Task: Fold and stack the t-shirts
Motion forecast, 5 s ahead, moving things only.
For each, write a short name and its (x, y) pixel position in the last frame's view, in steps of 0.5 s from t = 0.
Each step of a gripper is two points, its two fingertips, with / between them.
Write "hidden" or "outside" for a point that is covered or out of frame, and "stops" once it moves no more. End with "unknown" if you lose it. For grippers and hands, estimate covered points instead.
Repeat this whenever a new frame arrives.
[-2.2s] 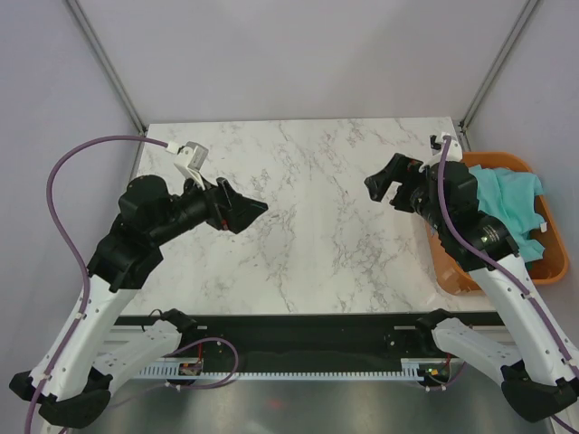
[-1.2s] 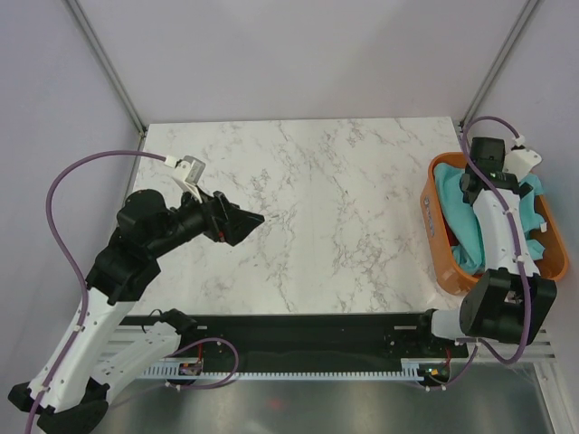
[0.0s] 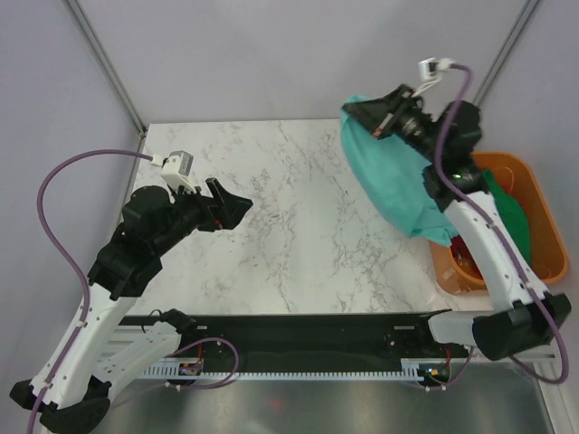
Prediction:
teal t-shirt: (403, 176) (323, 210) (294, 217) (294, 217) (294, 217) (294, 216) (295, 216) (297, 216) (300, 206) (301, 201) (301, 200)
robot's left gripper: (224, 200)/(250, 200) (211, 209)/(238, 206) (224, 212)/(251, 208) (244, 230)/(268, 224) (237, 233)/(260, 224) (228, 230)/(250, 219) (225, 213)/(246, 202) (238, 228)/(256, 221) (247, 186)/(263, 182) (274, 193)/(292, 192) (285, 196)/(285, 196)
robot's right gripper: (344, 106)/(344, 106) (236, 186)/(236, 186) (314, 185)/(325, 189) (377, 233)/(385, 238) (384, 233)/(391, 237) (389, 239)/(389, 239) (396, 221)/(396, 221) (385, 241)/(385, 241) (374, 239)/(374, 239) (368, 243)/(368, 243) (370, 243)/(370, 243)

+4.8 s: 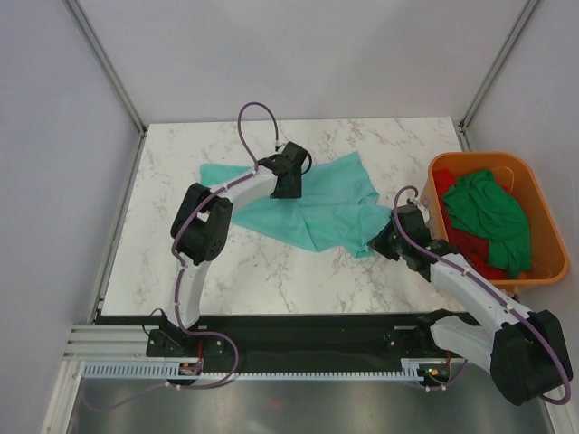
teal t-shirt: (301, 201) (301, 199) (292, 209) (292, 209) (291, 210) (289, 211) (289, 211) (289, 211) (289, 211) (289, 211) (303, 196)
robot's left gripper: (282, 196)/(293, 196) (268, 189)/(268, 189) (218, 265)/(227, 259) (231, 234)/(250, 230) (222, 247)/(226, 246) (194, 258)/(206, 246) (215, 247)/(229, 236) (207, 251)/(207, 251) (220, 248)/(233, 243) (222, 248)/(229, 246) (206, 203)/(206, 203)
robot's right gripper: (369, 243)/(369, 243) (374, 243)/(374, 243) (378, 247)/(378, 247) (379, 245)/(379, 245) (379, 245)/(379, 245) (380, 243)/(380, 243) (380, 243)/(380, 243) (380, 243)/(380, 243) (380, 243)/(380, 243) (380, 242)/(380, 242) (388, 204)/(388, 204)

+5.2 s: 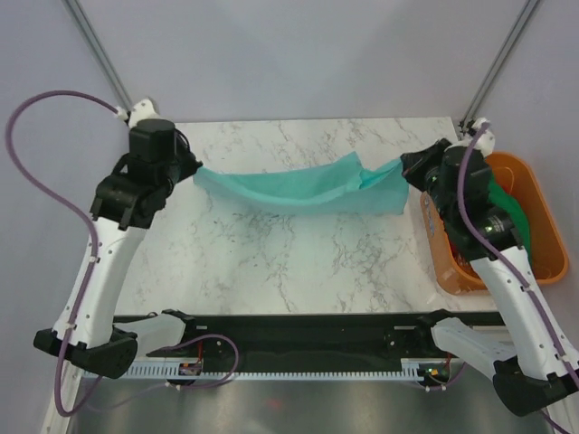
teal t-shirt: (309, 188) (315, 199) (320, 222) (304, 134) (304, 148) (303, 184) (302, 209) (302, 207) (302, 208) (301, 205) (300, 202)
robot's left gripper: (193, 155)/(193, 155) (166, 143)/(166, 143) (204, 135)/(204, 135) (191, 59)/(191, 59) (182, 111)/(182, 111) (203, 229)/(203, 229) (207, 251)/(207, 251) (202, 249)/(202, 249) (202, 257)/(202, 257) (197, 245)/(197, 245) (196, 233)/(196, 233)
robot's right gripper: (405, 155)/(405, 155) (474, 145)/(474, 145) (416, 109)/(416, 109) (401, 24)/(401, 24) (443, 75)/(443, 75) (403, 234)/(403, 234) (402, 246)/(402, 246) (400, 250)/(400, 250) (388, 234)/(388, 234) (376, 196)/(376, 196) (371, 191)/(371, 191)

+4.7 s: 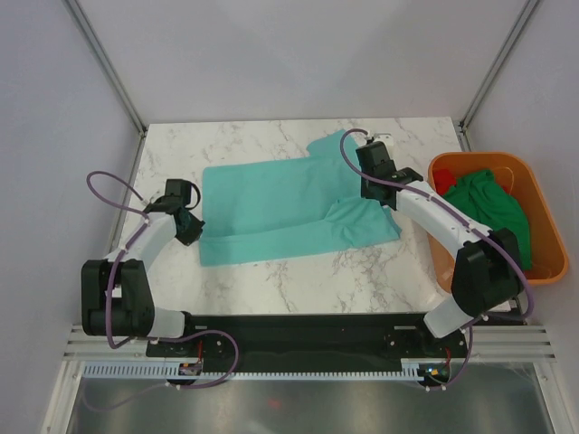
robot's left gripper: (196, 237)/(196, 237) (198, 232)/(198, 232) (194, 231)/(203, 222) (216, 234)/(227, 227) (209, 252)/(221, 245) (203, 248)/(214, 241) (201, 247)/(212, 240) (190, 184)/(205, 172) (198, 175)/(209, 167) (202, 169)/(212, 164) (204, 169)/(213, 164)
robot's right gripper: (373, 189)/(373, 189) (373, 190)/(373, 190) (371, 187)/(371, 187) (361, 175)/(365, 175) (376, 211)/(378, 211) (383, 240)/(384, 240) (387, 247)/(389, 247) (372, 187)/(378, 187) (353, 134)/(364, 134) (351, 138)/(361, 138) (347, 137)/(353, 137)

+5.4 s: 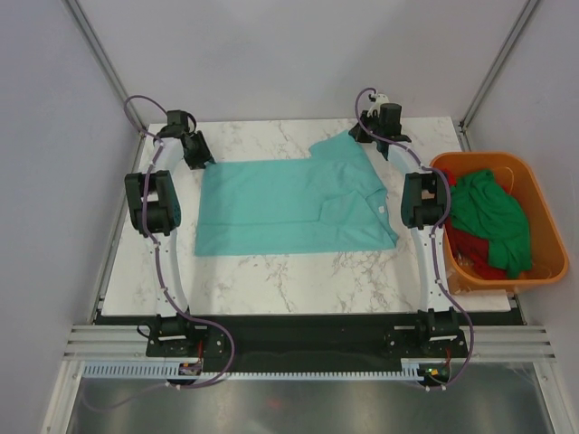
teal t-shirt: (298, 202) (298, 198) (299, 197) (299, 202) (298, 212) (298, 217) (297, 219) (297, 219) (297, 219) (297, 206) (298, 199)
robot's left gripper: (207, 166)/(214, 162) (213, 162)/(213, 162) (209, 156)/(209, 156) (208, 170)/(208, 170) (206, 188)/(206, 188) (204, 195)/(204, 195) (191, 211)/(203, 206) (201, 215)/(210, 210) (208, 202)/(208, 202) (204, 152)/(204, 152) (212, 151)/(212, 151)
robot's right gripper: (351, 133)/(351, 133) (352, 126)/(352, 126) (358, 123)/(358, 123) (369, 136)/(369, 136) (376, 167)/(376, 167) (380, 178)/(380, 178) (377, 217)/(377, 217) (378, 220)/(378, 220) (378, 221)/(378, 221) (376, 162)/(376, 162) (367, 137)/(367, 137)

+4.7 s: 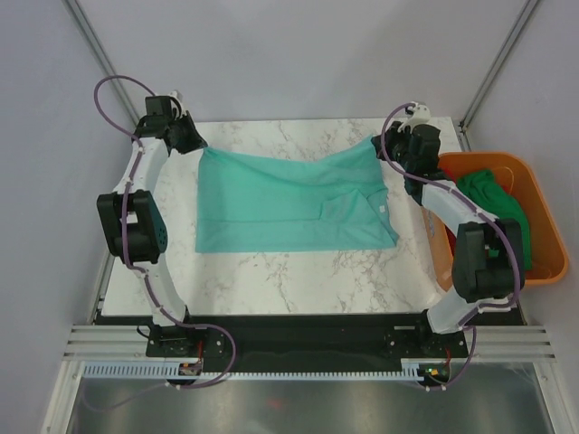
teal t-shirt: (297, 200) (298, 201) (298, 209) (296, 217) stops
robot's left gripper: (206, 145)/(206, 145) (211, 155)/(211, 155) (207, 180)/(207, 180) (208, 204)/(208, 204) (202, 207)/(206, 206) (198, 204)/(208, 200) (207, 215)/(219, 209) (210, 197)/(222, 191) (221, 211)/(232, 205) stops
robot's right gripper: (374, 140)/(374, 140) (368, 137)/(368, 137) (377, 161)/(377, 161) (377, 195)/(377, 195) (378, 207)/(378, 207) (376, 220)/(376, 220) (378, 216)/(384, 217) (348, 206)/(357, 205) (326, 211)/(335, 209) (308, 238)/(317, 236) (333, 210)/(340, 210)

